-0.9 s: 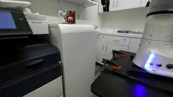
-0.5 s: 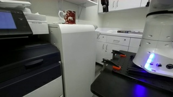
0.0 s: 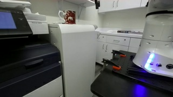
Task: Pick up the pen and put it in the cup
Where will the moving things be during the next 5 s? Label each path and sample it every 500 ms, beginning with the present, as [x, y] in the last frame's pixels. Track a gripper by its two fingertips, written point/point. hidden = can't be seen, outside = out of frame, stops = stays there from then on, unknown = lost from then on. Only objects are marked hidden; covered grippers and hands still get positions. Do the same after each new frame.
gripper: [97, 9]/[98, 7] [81, 7]/[84, 6] [69, 12]/[72, 11] [66, 14]/[69, 13] [60, 15]/[64, 16] [58, 21]/[62, 22] [56, 23]/[58, 23] [57, 23]/[57, 23] [55, 18]/[56, 18] [58, 15]/[61, 15] [57, 20]/[62, 19]

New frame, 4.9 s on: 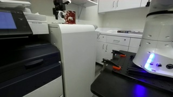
orange and black pen: [57, 23] [57, 23] [57, 23] [57, 22] [60, 17] [63, 10] [64, 8] [66, 5] [67, 5] [69, 13] [70, 15]
gripper: [57, 19]/[63, 18] [56, 22]/[60, 21] [55, 24]/[59, 23] [56, 24]/[57, 24] [59, 17]/[60, 17] [62, 12]/[64, 11] [62, 8]/[64, 8] [63, 3]/[65, 3] [65, 3]/[67, 3] [63, 6]/[69, 6] [61, 4]/[72, 2]

